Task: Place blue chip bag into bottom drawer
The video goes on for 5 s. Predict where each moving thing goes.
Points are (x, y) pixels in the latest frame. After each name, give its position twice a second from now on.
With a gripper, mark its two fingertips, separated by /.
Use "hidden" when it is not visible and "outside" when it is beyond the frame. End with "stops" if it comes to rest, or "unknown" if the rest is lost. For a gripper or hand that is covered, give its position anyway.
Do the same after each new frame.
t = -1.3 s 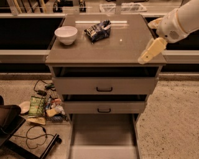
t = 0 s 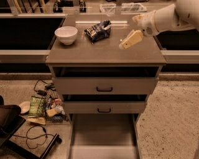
blue chip bag: (98, 32) (98, 32) (98, 32) (97, 32) (95, 32) (94, 31) (94, 31) (95, 26) (102, 15) (116, 11) (132, 16)
robot gripper: (121, 48)/(122, 43) (109, 41)/(111, 36) (100, 39)/(102, 34) (93, 38)/(95, 32) (91, 37)/(93, 31) (91, 36)/(93, 32) (93, 34)/(93, 32) (94, 29)/(95, 27) (100, 17)/(101, 15) (114, 13)/(115, 11) (130, 16)/(131, 14)

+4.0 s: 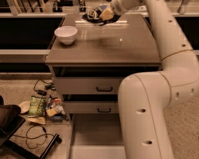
blue chip bag: (102, 15) (116, 11) (132, 16) (139, 53) (143, 80) (142, 94) (139, 95) (130, 112) (125, 122) (122, 123) (120, 121)
robot gripper: (100, 17)/(101, 15) (114, 13)/(115, 11) (130, 16)/(131, 14) (139, 53)/(139, 51) (142, 80)/(143, 77) (142, 94)/(143, 92) (139, 95)/(139, 93) (128, 113)/(129, 111) (122, 123)/(123, 120) (119, 123)/(119, 121) (117, 121)/(117, 119)

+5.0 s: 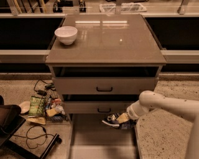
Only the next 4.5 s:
blue chip bag: (120, 121) (118, 119) (120, 128) (124, 138) (124, 139) (123, 141) (122, 143) (122, 145) stops
robot gripper: (117, 121)/(117, 119) (115, 119)/(116, 117) (119, 127)/(119, 125) (123, 136)/(123, 135) (122, 137)/(122, 136) (121, 139)/(121, 136) (119, 140)/(120, 136) (120, 142)/(122, 137) (127, 141)/(129, 137) (134, 139)/(135, 135)

